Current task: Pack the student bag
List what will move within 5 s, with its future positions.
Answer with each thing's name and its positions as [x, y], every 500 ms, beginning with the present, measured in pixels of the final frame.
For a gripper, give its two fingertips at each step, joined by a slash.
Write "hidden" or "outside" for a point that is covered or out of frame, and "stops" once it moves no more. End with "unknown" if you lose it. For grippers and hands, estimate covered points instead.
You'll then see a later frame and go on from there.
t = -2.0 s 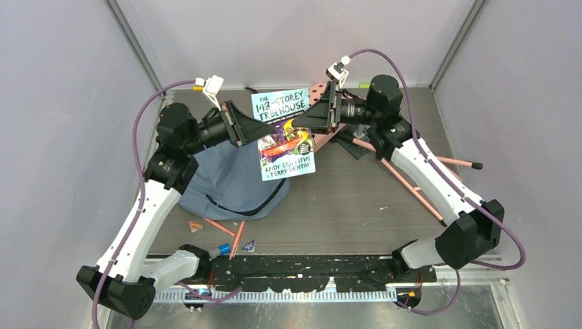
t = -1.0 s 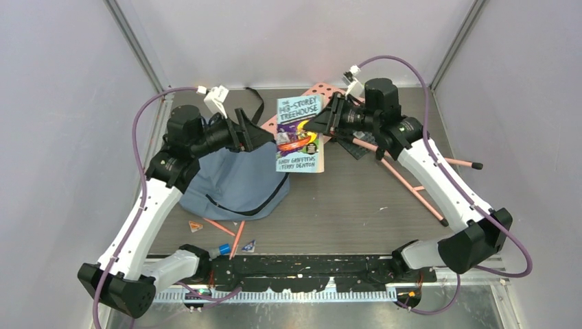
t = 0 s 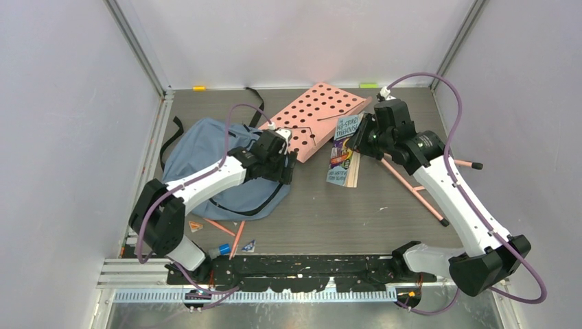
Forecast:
Treehouse paperback book: [346, 151] [346, 151] [346, 153] [336, 155] [304, 156] [273, 157] [247, 160] [236, 167] [236, 172] [233, 173] [230, 173]
robot's left gripper: [272, 173]/[291, 179] [264, 170]/[278, 174] [268, 174]/[279, 178] [269, 180]/[269, 180] [237, 146]/[238, 147] [236, 144]/[237, 144] [239, 146]/[240, 146] stops
robot's right gripper: [348, 145]/[353, 146] [348, 145]/[353, 147] [347, 146]/[352, 148] [348, 149]/[353, 150] [326, 144]/[330, 146] [276, 148]/[280, 151] [247, 152]/[250, 155] [232, 158]/[236, 161] [233, 166]/[248, 171] [240, 171]/[245, 173] [231, 170]/[235, 171]

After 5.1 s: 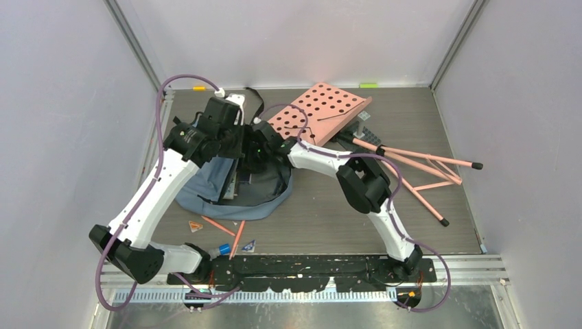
robot's left gripper: [240, 150]/[241, 150] [253, 156]/[254, 156] [276, 178]/[287, 180] [235, 158]/[259, 155] [183, 191]/[203, 178] [186, 195]/[198, 184] [190, 195]/[197, 188] stops
robot's right gripper: [236, 170]/[242, 171] [279, 153]/[299, 153] [309, 151]/[331, 152] [291, 149]/[312, 146] [227, 168]/[241, 162] [198, 195]/[208, 187] [205, 200]/[213, 191] [204, 205]/[211, 198] [203, 200]/[206, 196] stops

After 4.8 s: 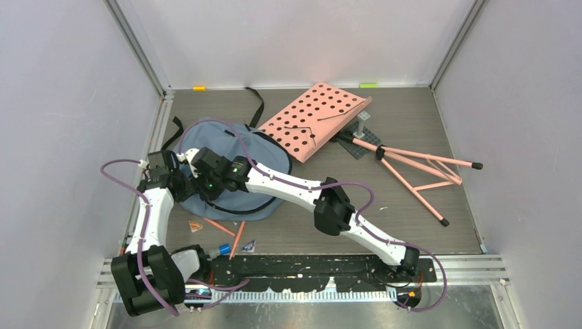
blue-grey backpack: [230, 170] [230, 170] [230, 170] [227, 167] [222, 161] [221, 158] stops
robot's left gripper: [193, 192]/[195, 191] [192, 191]/[194, 190] [192, 189]/[194, 187] [188, 179]/[189, 178] [181, 160]/[183, 159] [174, 156]/[188, 145] [189, 186]/[204, 171] [203, 186]/[204, 186] [194, 187]/[195, 186] [186, 185]/[186, 185] [178, 182]/[196, 173]
robot's right gripper: [203, 198]/[203, 198] [212, 201]/[212, 201] [222, 203]/[222, 203] [234, 201]/[234, 201] [250, 193]/[250, 193] [247, 186]/[247, 186] [244, 188]/[244, 188] [244, 187]/[244, 187] [255, 182]/[255, 182] [265, 170]/[265, 170] [273, 168]/[273, 168]

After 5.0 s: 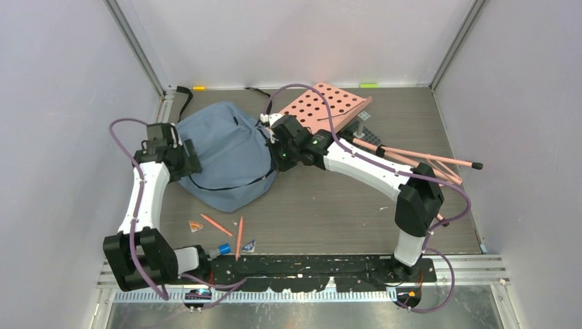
robot's left gripper: [181, 177]/[200, 170] [237, 171]/[254, 173] [254, 180]/[260, 182] [258, 182]/[259, 182] [254, 186]/[254, 186] [246, 194]/[247, 194] [241, 187]/[256, 187] [260, 164]/[276, 165] [261, 173]/[271, 173] [260, 175]/[261, 175] [258, 179]/[259, 179]
robot's right gripper: [273, 167]/[273, 167] [272, 168]/[272, 168] [274, 166]/[274, 166] [282, 155]/[282, 155] [282, 142]/[282, 142] [281, 134]/[281, 134] [273, 143]/[273, 143] [274, 144]/[274, 144] [275, 144]/[275, 144] [275, 145]/[275, 145] [265, 137]/[265, 137]

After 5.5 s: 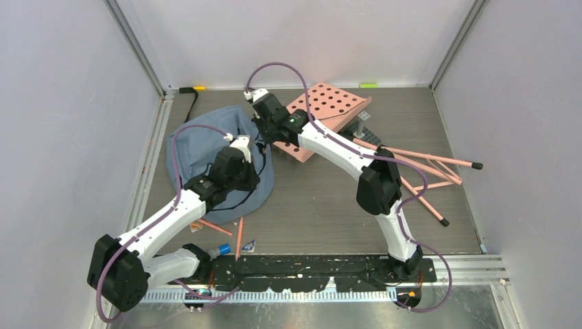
blue-grey backpack: [220, 165] [220, 165] [220, 165] [225, 165] [229, 164] [231, 164] [231, 164] [230, 163] [236, 161] [240, 161] [244, 170]
robot's left gripper: [258, 180]/[259, 180] [258, 181]/[259, 181] [258, 181]/[258, 181] [263, 177]/[264, 177] [236, 152]/[257, 146] [210, 160]/[232, 156] [212, 154]/[231, 156] [227, 159]/[227, 159] [216, 150]/[235, 151] [228, 153]/[237, 153] [244, 167]/[245, 167]
robot's right gripper: [268, 135]/[268, 135] [262, 126]/[262, 126] [257, 124]/[257, 124] [264, 109]/[274, 105] [271, 119]/[289, 119] [271, 155]/[288, 157] [271, 170]/[283, 171] [264, 157]/[264, 157] [279, 145]/[279, 145] [288, 142]/[289, 142] [293, 141]/[293, 141]

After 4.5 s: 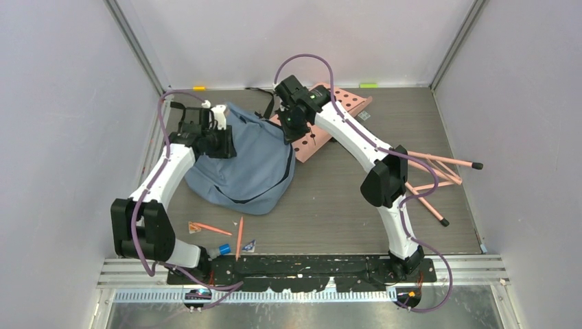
robot's left gripper: [230, 153]/[237, 154] [244, 167]/[246, 167] [232, 128]/[248, 123] [238, 134]/[249, 126] [241, 133]/[245, 129] [240, 134]/[241, 133] [238, 137]/[238, 137] [238, 139]/[238, 139] [238, 139]/[239, 139] [238, 141]/[239, 140] [230, 164]/[230, 164]
robot's right gripper: [288, 142]/[289, 142] [293, 141]/[293, 141] [292, 140]/[294, 140] [292, 140]/[294, 139] [291, 140]/[293, 139] [288, 134]/[299, 131] [262, 119]/[274, 113] [250, 134]/[257, 127] [252, 136]/[258, 130] [258, 136]/[258, 136] [260, 135]/[260, 135]

